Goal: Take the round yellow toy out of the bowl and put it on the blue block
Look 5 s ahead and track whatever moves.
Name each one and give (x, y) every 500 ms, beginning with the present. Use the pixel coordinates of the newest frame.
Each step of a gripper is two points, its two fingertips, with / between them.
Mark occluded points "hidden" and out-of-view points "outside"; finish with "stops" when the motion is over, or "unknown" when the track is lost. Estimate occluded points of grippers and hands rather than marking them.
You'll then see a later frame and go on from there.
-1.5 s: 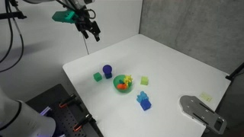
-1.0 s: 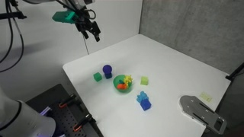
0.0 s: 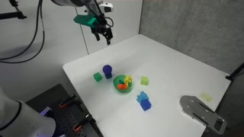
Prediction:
yellow spiky ball toy: (128, 80) (128, 80) (128, 80) (128, 80) (128, 80) (128, 80) (128, 80) (128, 79) (128, 78) (130, 74) (131, 69)
gripper: (109, 45)/(99, 41) (117, 55)/(109, 50) (123, 62)/(116, 56) (126, 69)/(119, 64) (128, 76)/(122, 70) (129, 81)/(123, 75) (130, 82)/(124, 76) (130, 82)/(125, 76) (130, 80)/(127, 77) (130, 74)/(127, 71) (129, 67)/(127, 65)

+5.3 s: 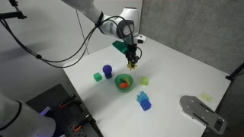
yellow spiky ball toy: (132, 66) (141, 77) (148, 90) (149, 96) (150, 99) (148, 99) (148, 99) (149, 100) (153, 101) stops
gripper: (133, 67)/(130, 64) (144, 77)/(141, 73) (149, 91)/(145, 88) (148, 99)/(145, 95) (152, 102)/(148, 98) (150, 100)/(147, 97) (150, 99)/(147, 97) (151, 101)/(148, 98) (152, 100)/(146, 95) (151, 93)/(144, 87) (146, 77)/(138, 73)

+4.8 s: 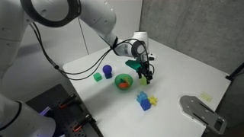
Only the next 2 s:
gripper: (148, 83)/(141, 78) (141, 71)/(133, 66) (131, 61)/(124, 55) (122, 43)/(114, 37) (122, 27)/(112, 22)

